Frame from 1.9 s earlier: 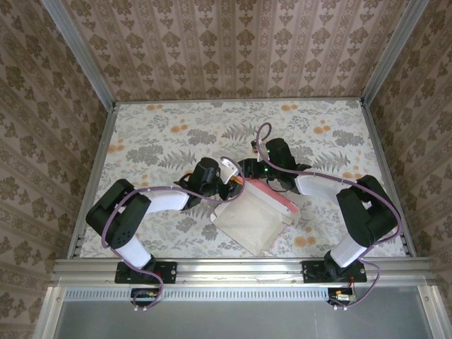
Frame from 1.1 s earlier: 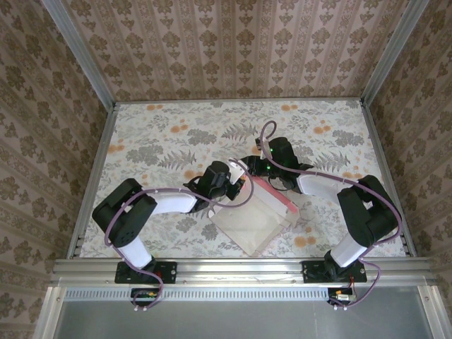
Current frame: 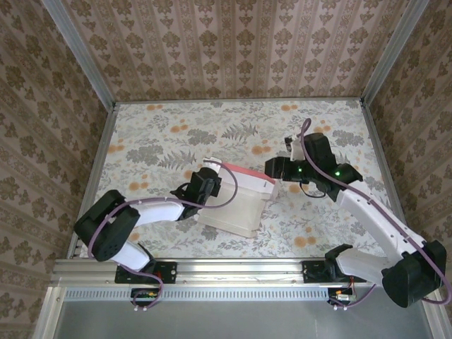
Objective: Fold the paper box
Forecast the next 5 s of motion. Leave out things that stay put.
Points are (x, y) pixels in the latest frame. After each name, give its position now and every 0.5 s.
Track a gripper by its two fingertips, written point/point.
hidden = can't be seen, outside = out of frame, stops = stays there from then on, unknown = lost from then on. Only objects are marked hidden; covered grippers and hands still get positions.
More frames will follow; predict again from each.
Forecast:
pink and white paper box: (237, 198) (227, 198) (227, 198) (227, 198) (227, 198) (226, 198) (223, 197) stops
robot's left gripper: (211, 172)/(212, 172) (192, 181)/(197, 181) (191, 186)/(199, 188) (210, 209)/(217, 214) (218, 212)/(227, 220) (219, 214)/(228, 222) (221, 215)/(229, 222) (221, 215)/(229, 222) (222, 216)/(229, 222) (221, 215)/(231, 222) (214, 207)/(233, 222)
robot's right gripper: (265, 167)/(275, 169) (267, 182)/(275, 183) (265, 176)/(273, 176) (262, 173)/(270, 173) (259, 170)/(266, 169) (260, 170)/(263, 169) (257, 172)/(258, 172) (254, 168)/(255, 168) (260, 172)/(267, 171) (247, 195)/(256, 197) (238, 188)/(255, 193)

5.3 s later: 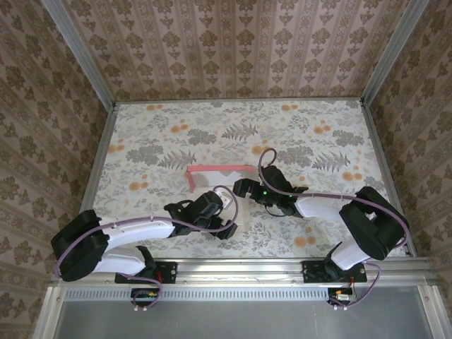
robot's right gripper: (236, 188)/(255, 194) (232, 186)/(251, 192) (228, 184)/(246, 186) (227, 181)/(247, 182) (228, 184)/(248, 185) (224, 182)/(243, 181) (217, 182)/(235, 180) (216, 185)/(235, 182) (242, 178)/(258, 175) (248, 156)/(259, 154) (241, 158)/(249, 156)

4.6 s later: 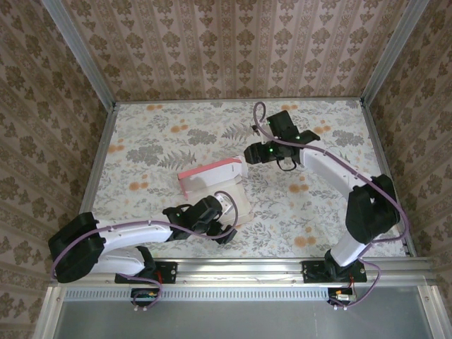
pink and white paper box: (217, 197) (217, 197) (217, 196) (219, 195) (220, 194) (222, 194) (222, 198) (216, 203) (210, 209) (208, 214) (207, 218)
robot's left gripper: (213, 213)/(232, 230) (209, 215)/(228, 230) (211, 214)/(230, 229) (213, 213)/(232, 228) (216, 211)/(234, 227) (217, 211)/(235, 227) (218, 210)/(237, 225) (200, 178)/(221, 188) (184, 176)/(203, 177) (190, 175)/(208, 176) (191, 174)/(208, 175)
robot's right gripper: (247, 157)/(257, 154) (240, 159)/(247, 157) (239, 162)/(242, 161) (238, 165)/(239, 165) (239, 160)/(240, 160) (241, 166)/(241, 166) (243, 172)/(244, 172) (235, 173)/(235, 173) (221, 176)/(221, 176) (218, 178)/(219, 178) (216, 182)/(218, 181)

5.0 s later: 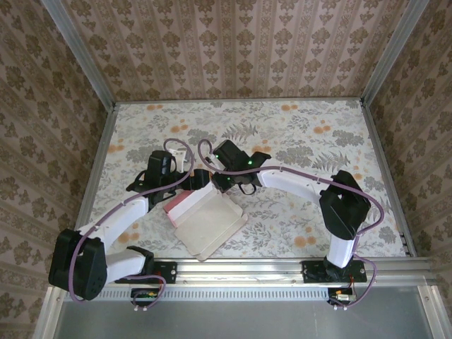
pink and white paper box: (207, 218) (210, 219) (212, 220) (212, 219) (210, 218) (209, 218) (207, 218) (205, 215) (203, 212) (198, 210) (195, 208)
robot's left gripper: (191, 174)/(208, 175) (192, 172)/(209, 173) (197, 171)/(213, 170) (198, 171)/(213, 170) (197, 171)/(212, 170) (196, 171)/(211, 170) (199, 171)/(212, 170) (200, 170)/(210, 167) (199, 169)/(208, 165) stops
robot's right gripper: (216, 182)/(218, 180) (216, 182)/(217, 182) (217, 182)/(217, 182) (217, 184)/(220, 182) (229, 181)/(234, 178) (223, 187)/(227, 184) (213, 186)/(218, 183) (210, 184)/(215, 181) (206, 182)/(211, 179) (202, 179)/(206, 176) (203, 175)/(205, 174)

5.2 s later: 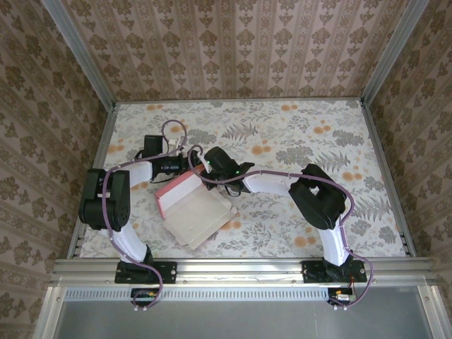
pink and white paper box: (195, 207) (195, 210) (195, 210) (195, 210) (197, 211) (199, 212) (201, 211) (210, 199) (220, 190) (224, 188) (234, 192)
robot's left gripper: (199, 167)/(207, 161) (193, 161)/(204, 156) (191, 161)/(207, 163) (196, 169)/(210, 176) (203, 171)/(211, 176) (204, 172)/(209, 175) (205, 170)/(209, 173) (194, 163)/(198, 162) (196, 166)/(198, 163) (196, 164)/(199, 161) (190, 160)/(199, 158)
robot's right gripper: (203, 175)/(204, 174) (205, 184)/(212, 179) (213, 199)/(230, 188) (230, 196)/(247, 188) (233, 195)/(251, 188) (235, 196)/(252, 190) (238, 197)/(256, 191) (255, 191)/(273, 193) (250, 192)/(260, 193) (250, 184)/(251, 184) (258, 180)/(259, 179)

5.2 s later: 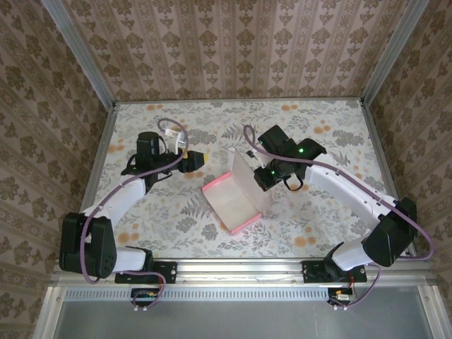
pink and white paper box: (239, 194) (241, 197) (242, 198) (243, 198) (245, 199) (247, 198) (248, 195) (249, 193) stops
robot's left gripper: (197, 154)/(206, 156) (214, 159)/(221, 166) (229, 155)/(233, 163) (233, 164)/(235, 166) (227, 168)/(227, 168) (222, 172)/(222, 172) (221, 172)/(222, 172) (221, 172)/(222, 172) (221, 174)/(222, 175) stops
robot's right gripper: (259, 181)/(259, 180) (261, 183)/(262, 183) (261, 183)/(262, 183) (262, 182)/(263, 182) (261, 182)/(273, 176) (274, 187)/(288, 184) (279, 177)/(291, 174) (277, 174)/(284, 173) (278, 174)/(280, 173) stops

